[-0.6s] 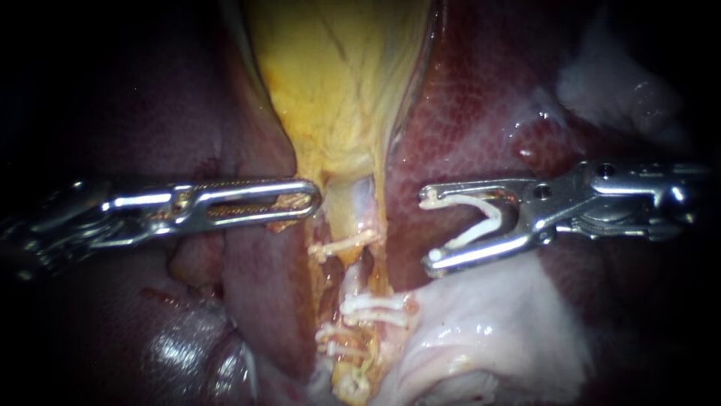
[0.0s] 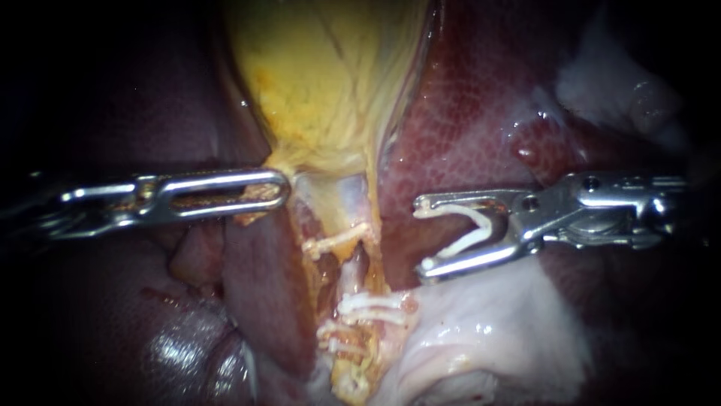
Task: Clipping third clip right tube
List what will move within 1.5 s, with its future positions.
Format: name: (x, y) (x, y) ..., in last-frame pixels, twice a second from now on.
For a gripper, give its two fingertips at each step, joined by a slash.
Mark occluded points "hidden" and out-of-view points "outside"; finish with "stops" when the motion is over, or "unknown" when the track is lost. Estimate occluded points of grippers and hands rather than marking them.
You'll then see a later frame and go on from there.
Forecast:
white surgical clip: (458, 233) (409, 255) (385, 268) (362, 281)
left gripper: (287, 186)/(286, 193) (252, 174)/(251, 180) (249, 167)/(248, 174) (246, 161)/(244, 168)
right gripper: (415, 203)/(420, 275) (375, 224)/(375, 288) (351, 241)/(354, 301) (328, 258)/(332, 314)

